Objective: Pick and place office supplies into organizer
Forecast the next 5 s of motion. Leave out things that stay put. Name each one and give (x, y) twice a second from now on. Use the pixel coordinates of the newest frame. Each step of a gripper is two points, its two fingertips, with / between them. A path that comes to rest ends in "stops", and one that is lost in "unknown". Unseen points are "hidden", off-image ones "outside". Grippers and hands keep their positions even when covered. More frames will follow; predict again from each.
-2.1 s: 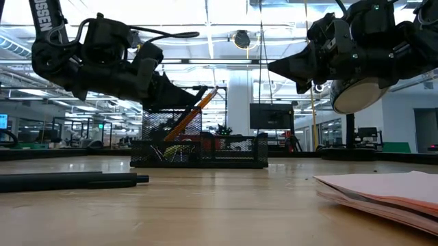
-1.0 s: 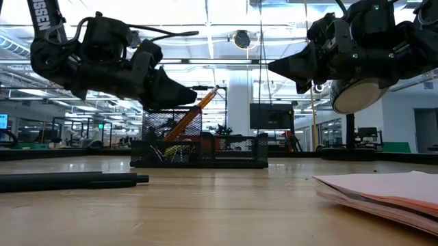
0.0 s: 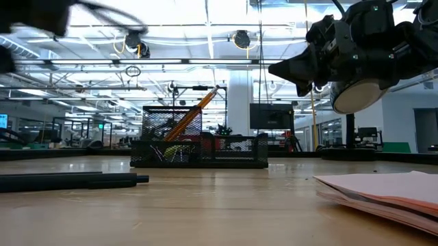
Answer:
black pen: hidden hidden hidden hidden (1, 172) (1, 172) (2, 172) (25, 151) (103, 80) (172, 35) (178, 68)
robot's left gripper: outside outside outside outside outside outside outside (24, 178)/(24, 178) (162, 47)/(162, 47) outside (189, 31)/(189, 31)

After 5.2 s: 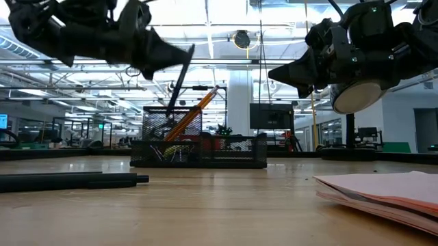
black pen: (180, 81) (179, 99) (196, 58) (183, 84) (169, 110) (167, 124) (168, 131) stops
black pen: (49, 175) (49, 175) (49, 175) (49, 175) (49, 175) (49, 175) (48, 175) (45, 176) (42, 177) stops
robot's left gripper: (191, 56)/(191, 55) (192, 74)/(192, 74) (205, 34)/(205, 33) (189, 89)/(189, 89) (182, 95)/(182, 95) (182, 97)/(182, 95) (176, 84)/(175, 81) (107, 106)/(101, 102) (80, 169)/(64, 166) (77, 164)/(58, 158) (48, 176)/(33, 177)

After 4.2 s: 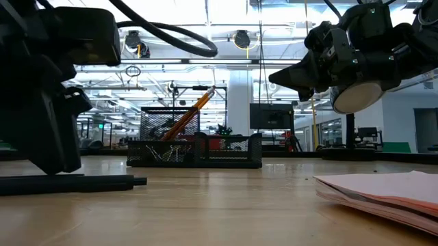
black pen: (41, 177) (40, 175) (40, 174) (46, 173) (62, 162) (132, 73) (175, 33) (182, 60) (184, 92) (178, 100) (171, 108)
robot's left gripper: (76, 168)/(58, 166) (61, 167)/(37, 161) (50, 176)/(40, 179) (50, 203)/(43, 207) (99, 159)/(98, 159) (177, 46)/(177, 45) (187, 2)/(187, 1) (198, 53)/(198, 53) (193, 82)/(193, 82) (186, 87)/(186, 87) (185, 92)/(185, 92)
robot's right gripper: (269, 77)/(269, 77) (269, 77)/(269, 77) (269, 77)/(269, 77) (269, 77)/(269, 77) (269, 77)/(269, 77) (269, 77)/(269, 77) (269, 77)/(269, 77) (268, 67)/(268, 67) stops

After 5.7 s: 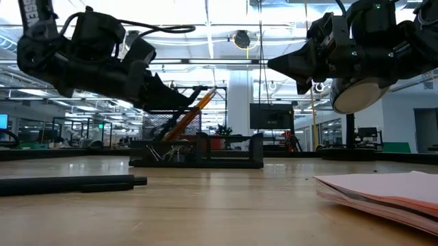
black pen: (177, 114) (183, 113) (177, 123) stops
black pen: (68, 184) (68, 184) (68, 184) (68, 184) (68, 184) (68, 184) (67, 181) (66, 177) (68, 176) (72, 176) (126, 172)
robot's left gripper: (190, 102)/(191, 102) (192, 110)/(193, 109) (192, 108)/(193, 108) (203, 63)/(202, 61) (144, 54)/(131, 40) (96, 169)/(67, 179) (84, 212)/(72, 223) (91, 200)/(92, 203) (103, 199)/(107, 202) (114, 197)/(116, 197) (173, 140)/(174, 140)

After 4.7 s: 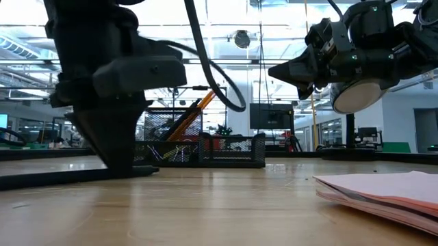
black pen: (74, 176) (158, 171) (167, 172) (177, 172) (179, 172) (160, 172) (163, 172) stops
robot's left gripper: (129, 189)/(130, 189) (190, 111)/(191, 111) (185, 131)/(187, 130) (170, 174)/(185, 176) (180, 158)/(194, 158) (139, 179)/(146, 184) (72, 198)/(71, 198) (118, 122)/(118, 115) (180, 127)/(195, 121) (186, 165)/(200, 166) (183, 188)/(191, 192)

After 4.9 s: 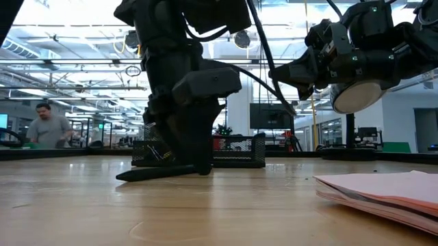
black pen: (163, 172) (173, 159) (185, 113) hidden (177, 19) (187, 74) (183, 96) (179, 118) (177, 122) (174, 126) (174, 126)
robot's left gripper: (183, 186)/(194, 191) (188, 187)/(189, 187) (217, 80)/(217, 80) outside outside (196, 58)/(195, 58) (194, 103)/(194, 102) (190, 107)/(190, 106) (186, 108)/(186, 108) (187, 108)/(187, 105) (190, 71)/(189, 65)

